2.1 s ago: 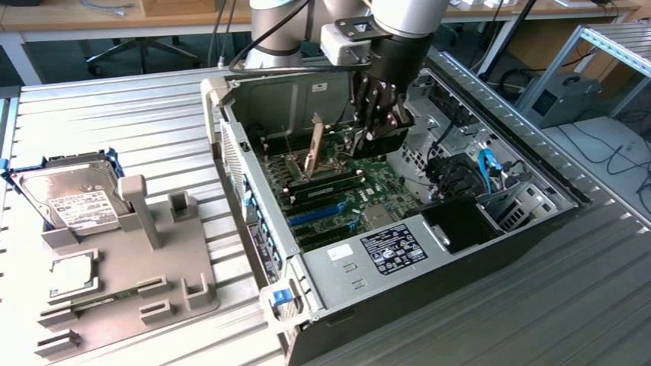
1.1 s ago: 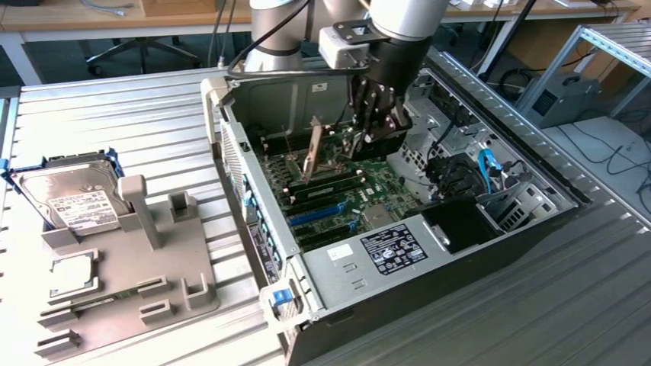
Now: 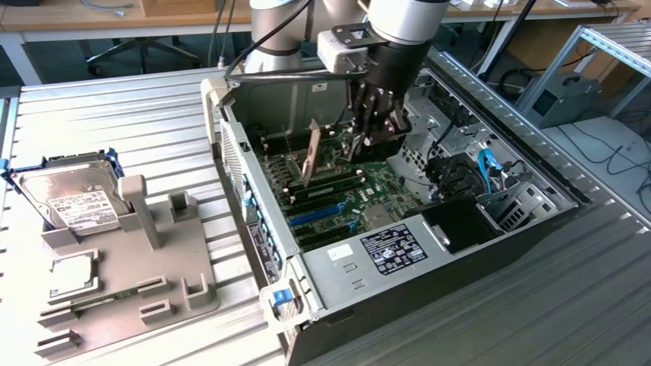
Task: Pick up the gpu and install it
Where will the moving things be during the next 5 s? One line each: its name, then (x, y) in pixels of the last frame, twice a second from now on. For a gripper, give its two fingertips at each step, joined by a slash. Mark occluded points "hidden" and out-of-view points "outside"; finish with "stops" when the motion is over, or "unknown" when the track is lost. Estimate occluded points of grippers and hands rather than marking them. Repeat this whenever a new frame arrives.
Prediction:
graphics card: (355, 146) (354, 148) (353, 150) (351, 152) (351, 154) (350, 155) (349, 157) (349, 159) stops
robot gripper: (375, 143)/(371, 136) (374, 145)/(370, 138) (373, 147)/(369, 140) (372, 150)/(368, 142) (371, 152)/(367, 145) (370, 153)/(366, 146) (369, 155)/(365, 148) (368, 157)/(364, 150) stops

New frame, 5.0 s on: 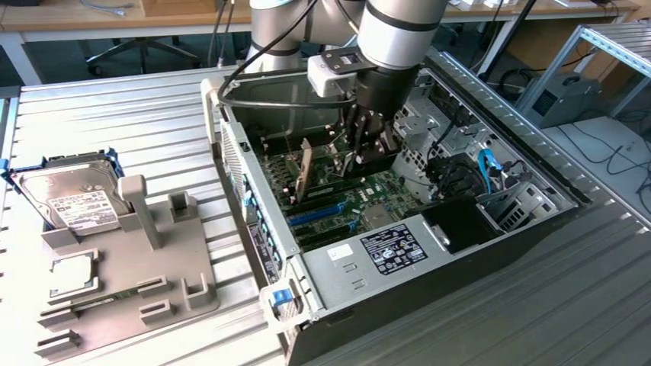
graphics card: (346, 163) (343, 165) (341, 168) (340, 170) (338, 171) (337, 173) (335, 174) (334, 175) stops
robot gripper: (365, 161)/(361, 154) (363, 163)/(359, 156) (360, 166)/(356, 158) (359, 168)/(355, 160) (357, 169)/(353, 162) (356, 171)/(352, 164) (354, 172)/(350, 165) (353, 173)/(349, 166) stops

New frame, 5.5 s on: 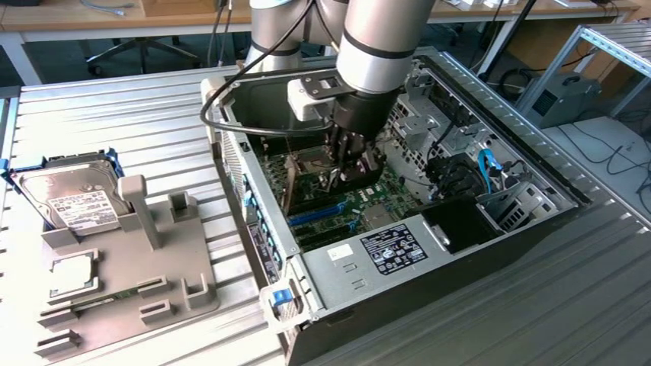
graphics card: (332, 180) (329, 182) (326, 184) (324, 186) (322, 188) (321, 190) (320, 192) stops
robot gripper: (349, 179)/(345, 172) (345, 181)/(341, 174) (341, 183)/(337, 176) (339, 186)/(335, 178) (337, 188)/(333, 181) (336, 191)/(332, 184) (334, 193)/(330, 186) (333, 194)/(329, 187) stops

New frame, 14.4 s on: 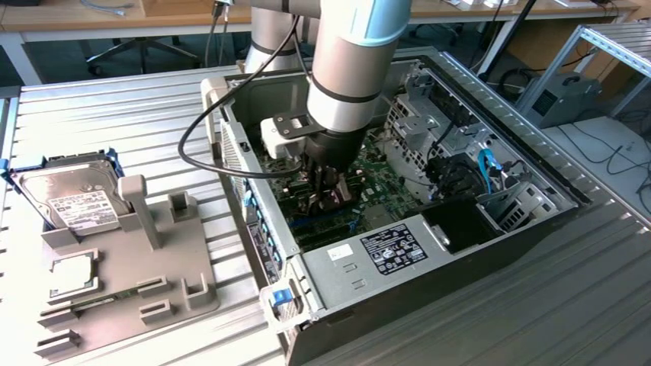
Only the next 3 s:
robot gripper: (330, 207)/(323, 193) (330, 201)/(323, 186) (330, 189)/(323, 174) (337, 177)/(330, 162) (354, 170)/(347, 155) (360, 168)/(353, 152) (364, 167)/(357, 152)

